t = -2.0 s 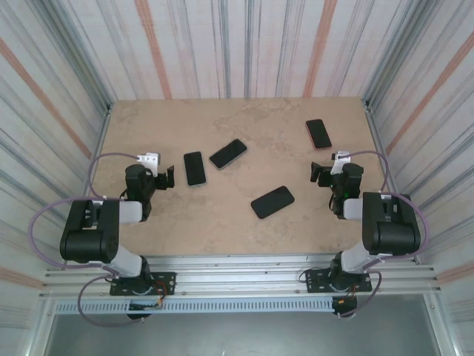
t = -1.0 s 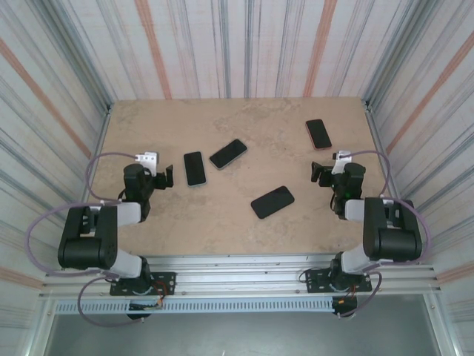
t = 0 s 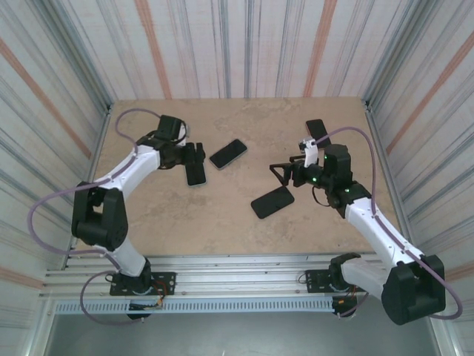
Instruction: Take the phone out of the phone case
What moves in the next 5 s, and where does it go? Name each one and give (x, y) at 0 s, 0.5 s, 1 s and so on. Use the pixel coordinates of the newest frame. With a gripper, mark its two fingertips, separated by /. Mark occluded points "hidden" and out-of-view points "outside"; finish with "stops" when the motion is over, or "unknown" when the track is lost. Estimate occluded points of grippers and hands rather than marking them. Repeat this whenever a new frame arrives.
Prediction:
black smartphone: (195, 168) (195, 168) (195, 168) (195, 168) (195, 169) (195, 167) (199, 156) (206, 156) (210, 154) (218, 143) (222, 135)
light blue phone case: (195, 169) (195, 169) (195, 169) (195, 169) (195, 169) (195, 167) (199, 157) (206, 156) (210, 154) (218, 143) (222, 135)
robot's left gripper: (180, 159)/(203, 156) (179, 170)/(202, 164) (179, 167)/(202, 161) (184, 167)/(205, 162) (185, 167)/(203, 163) (186, 167)/(204, 163) (188, 152)/(207, 146) (197, 153)/(216, 148) (199, 152)/(219, 146) (196, 144)/(216, 134) (213, 126)/(223, 116)
robot's right gripper: (271, 167)/(289, 160) (259, 171)/(277, 164) (248, 170)/(266, 163) (249, 169)/(268, 162) (249, 169)/(268, 162) (245, 168)/(262, 163) (225, 171)/(238, 172) (210, 164)/(218, 166) (211, 162)/(212, 163) (219, 155)/(220, 156) (223, 144)/(224, 145)

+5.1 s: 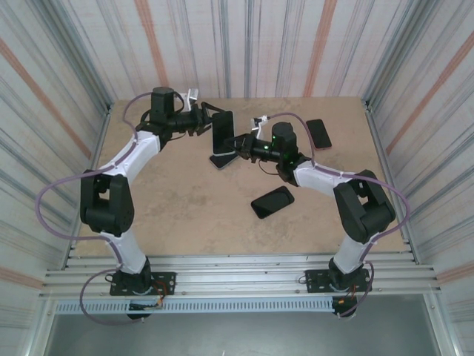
black smartphone: (223, 133) (227, 124) (228, 120) (230, 119) (227, 116) (225, 114) (224, 112) (224, 111) (226, 112) (228, 109) (227, 106)
light blue phone case: (223, 133) (227, 124) (228, 120) (230, 119) (227, 116) (225, 114) (224, 112) (224, 111) (226, 112) (228, 109) (227, 106)
robot's left gripper: (217, 122)/(224, 113) (223, 116)/(224, 112) (224, 111)/(224, 109) (225, 109)/(226, 108) (218, 109)/(219, 107) (213, 111)/(214, 110) (214, 107)/(214, 105) (214, 106)/(214, 104) (216, 105)/(216, 103) (220, 101)/(220, 99) (217, 95)/(217, 94)
robot's right gripper: (225, 142)/(225, 143) (229, 133)/(229, 135) (228, 129)/(228, 131) (230, 129)/(231, 136) (233, 138)/(235, 144) (231, 136)/(233, 140) (227, 132)/(228, 135) (227, 132)/(227, 133) (227, 135)/(228, 136) (236, 136)/(239, 138) (243, 141)/(249, 136)

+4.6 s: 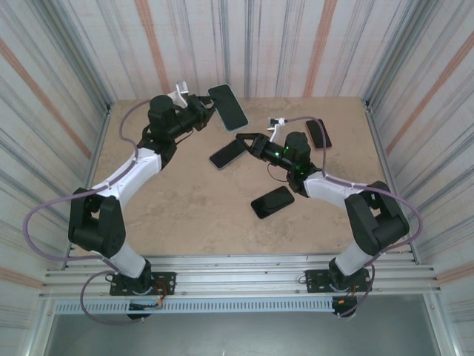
black smartphone: (228, 108) (226, 106) (229, 110) (232, 115) stops
light blue phone case: (228, 108) (226, 106) (229, 110) (232, 115) stops
robot's left gripper: (218, 99)/(219, 98) (219, 95)/(219, 95) (225, 99)/(225, 100) (227, 103)/(227, 104) (228, 105)/(228, 106) (226, 104)/(226, 105) (229, 107)/(229, 108) stops
robot's right gripper: (237, 136)/(241, 139) (243, 141)/(248, 136) (240, 145)/(242, 139) (238, 144)/(239, 141) (238, 146)/(238, 144) (238, 143)/(238, 141) (240, 133)/(240, 133) (241, 150)/(243, 141) (238, 149)/(238, 146) stops

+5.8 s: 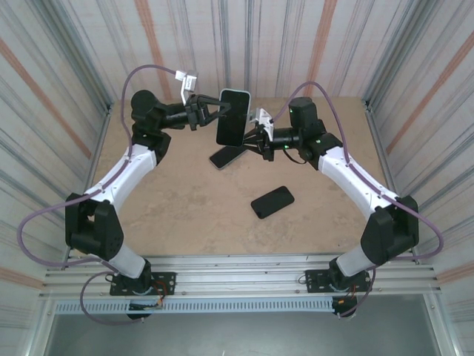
black smartphone: (233, 117) (234, 118) (227, 110) (224, 106) (227, 105) (231, 105) (235, 105) (237, 104) (236, 103) stops
light blue phone case: (233, 117) (234, 118) (227, 110) (224, 107) (227, 107) (231, 107) (235, 107) stops
robot's left gripper: (230, 106)/(230, 107) (230, 105)/(231, 105) (217, 100)/(218, 99) (213, 97)/(213, 96) (220, 101)/(220, 99) (224, 107)/(224, 101) (223, 116)/(224, 104) (234, 133)/(235, 117) (238, 130)/(238, 119) (237, 125)/(236, 115) (237, 122)/(236, 112)
robot's right gripper: (237, 144)/(238, 141) (240, 137)/(242, 130) (239, 124)/(241, 123) (234, 123)/(235, 127) (240, 121)/(240, 122) (242, 117)/(242, 119) (243, 115)/(243, 117) stops

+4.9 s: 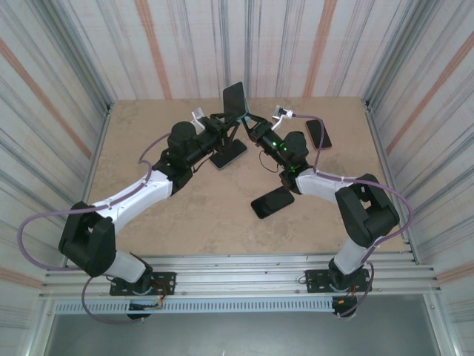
black smartphone: (235, 101) (234, 99) (234, 97) (233, 96) (234, 99) (199, 108) (180, 128) (166, 146) (167, 147) (167, 150) (167, 151)
light blue phone case: (236, 104) (235, 103) (235, 102) (233, 102) (228, 108) (231, 116) (216, 123) (201, 130) (196, 135) (194, 140) (192, 146)
robot's left gripper: (237, 122)/(236, 113) (235, 119)/(234, 110) (231, 110)/(230, 104) (231, 107)/(230, 105) (231, 108)/(231, 107) (196, 116)/(196, 115) (173, 141)/(173, 139) (165, 152)/(165, 151) (165, 152)/(165, 150) (166, 157)/(165, 152) (165, 165)/(166, 153)
robot's right gripper: (241, 113)/(241, 114) (241, 111)/(242, 112) (239, 111)/(239, 112) (238, 113)/(238, 113) (234, 119)/(235, 119) (236, 126)/(237, 127) (223, 133)/(224, 134) (207, 138)/(208, 139) (199, 142)/(201, 143) (199, 147)/(200, 148) (195, 151)/(196, 152)

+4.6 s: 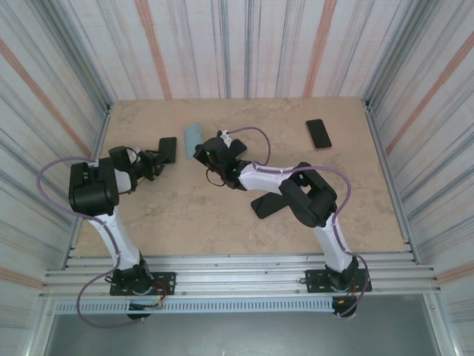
light blue phone case: (193, 141) (192, 147) (188, 149) stops
robot's left gripper: (166, 161)/(166, 152) (165, 165)/(166, 153) (163, 168)/(166, 154) (161, 171)/(164, 157) (157, 174)/(162, 159) (151, 165)/(158, 150) (161, 160)/(175, 146) (194, 145)/(213, 148) (211, 148)/(227, 159) (216, 150)/(231, 162) (218, 150)/(232, 163)
robot's right gripper: (197, 147)/(199, 148) (195, 153)/(196, 154) (191, 155)/(192, 156) (189, 156)/(191, 157) (186, 155)/(192, 158) (187, 151)/(202, 156) (208, 148)/(230, 152) (230, 150)/(253, 153) (247, 159)/(268, 163) (253, 163)/(274, 167) (254, 162)/(274, 166)

